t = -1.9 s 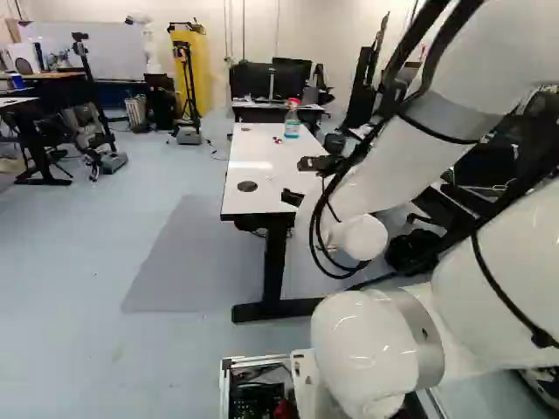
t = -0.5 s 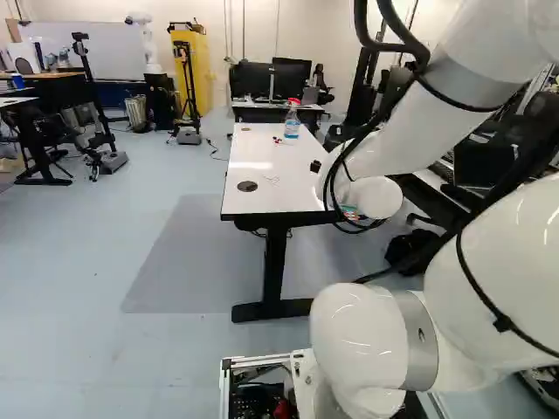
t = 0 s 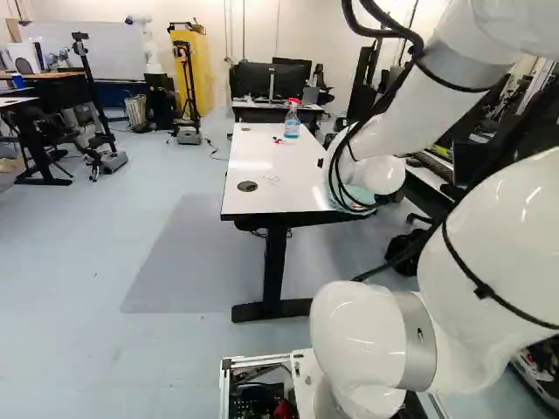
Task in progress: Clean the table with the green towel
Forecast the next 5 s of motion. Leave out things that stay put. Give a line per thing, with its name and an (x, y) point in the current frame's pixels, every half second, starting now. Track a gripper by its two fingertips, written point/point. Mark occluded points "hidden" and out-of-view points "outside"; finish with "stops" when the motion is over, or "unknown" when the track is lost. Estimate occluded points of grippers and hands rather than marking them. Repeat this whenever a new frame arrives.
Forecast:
robot's right gripper: (321, 163)/(366, 169) (324, 169)/(367, 175) (326, 170)/(367, 176) (326, 171)/(367, 177) (324, 178)/(365, 184) (336, 180)/(351, 182) (340, 181)/(346, 182) (329, 179)/(359, 184) (324, 179)/(365, 185) (326, 184)/(362, 189) (341, 188)/(344, 188)

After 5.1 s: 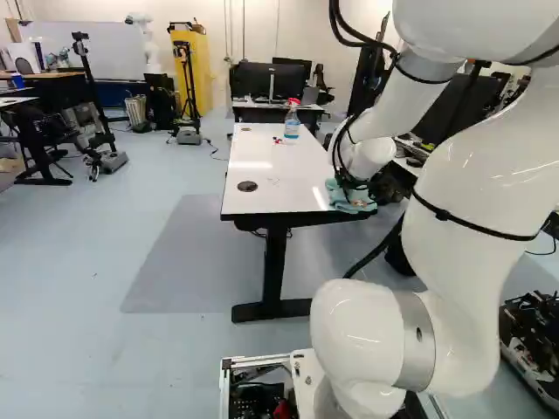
green towel: (350, 194) (350, 191) (350, 188) (348, 185) (335, 182) (323, 180) (310, 178) (301, 177) (299, 177) (295, 178) (294, 182)
robot's right gripper: (341, 188)/(344, 188) (343, 183)/(344, 184) (345, 175)/(347, 175) (340, 168)/(342, 168) (327, 165)/(329, 165) (314, 163)/(316, 164) (301, 162)/(303, 162) (289, 161)/(290, 161) (288, 161)/(290, 161) (288, 167)/(289, 167) (287, 176)/(289, 176)

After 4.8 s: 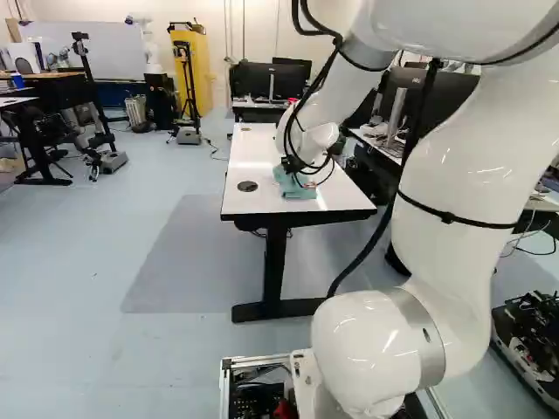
green towel: (294, 181) (294, 183) (294, 182) (294, 182) (293, 181) (288, 178) (283, 178) (277, 180) (279, 184) (282, 186) (290, 186)
robot's right gripper: (287, 173)/(289, 173) (288, 179)/(289, 179) (288, 184)/(290, 184) (288, 183)/(289, 183) (285, 177)/(287, 177) (277, 173)/(279, 173) (266, 172)/(267, 172) (259, 176)/(260, 176) (260, 182)/(262, 182) (271, 186)/(273, 185) (284, 185)/(286, 185)

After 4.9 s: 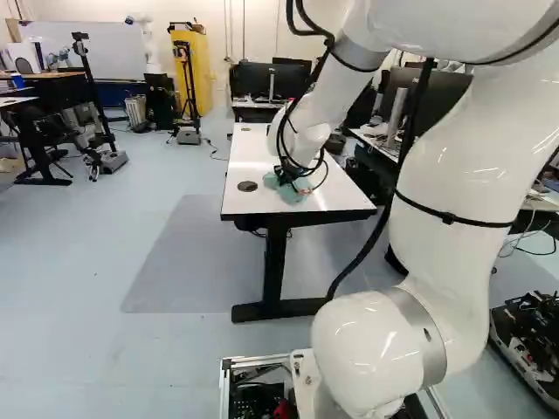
green towel: (288, 187) (295, 184) (299, 180) (296, 176) (290, 175) (283, 175) (280, 178) (279, 182) (282, 183) (284, 184) (286, 189)
robot's right gripper: (281, 186)/(283, 185) (292, 183)/(293, 183) (292, 177)/(293, 177) (285, 172)/(287, 172) (274, 169)/(276, 169) (264, 170)/(265, 170) (261, 175)/(262, 175) (264, 181)/(266, 181) (273, 186)/(275, 186) (279, 182)/(281, 182) (281, 186)/(282, 186)

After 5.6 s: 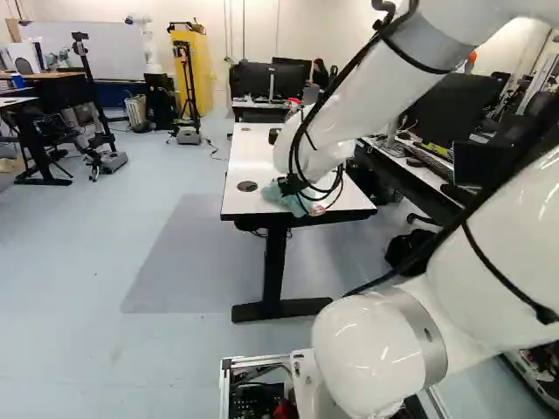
green towel: (287, 196) (288, 193) (288, 190) (288, 186) (286, 182) (282, 177) (276, 175) (271, 173) (271, 174) stops
robot's right gripper: (283, 195)/(285, 195) (284, 196)/(286, 196) (288, 186)/(290, 186) (287, 178)/(289, 178) (281, 171)/(283, 171) (274, 166)/(275, 166) (266, 161)/(268, 161) (264, 161)/(265, 160) (263, 168)/(265, 168) (263, 171)/(265, 171) (264, 176)/(266, 176)

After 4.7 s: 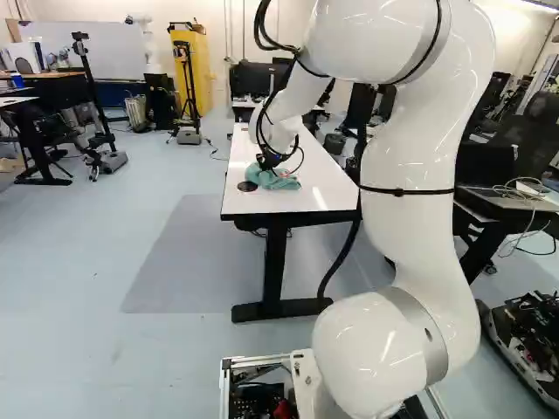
green towel: (272, 176) (273, 178) (277, 180) (283, 180) (281, 175) (273, 171) (264, 170) (261, 175) (266, 179) (274, 184) (281, 189)
robot's right gripper: (264, 173)/(265, 173) (264, 177)/(266, 176) (272, 179)/(273, 179) (280, 178)/(281, 178) (275, 172)/(277, 172) (266, 169)/(267, 169) (255, 169)/(257, 169) (252, 173)/(254, 173) (256, 179)/(258, 179) (266, 183)/(267, 183) (274, 189)/(276, 188)

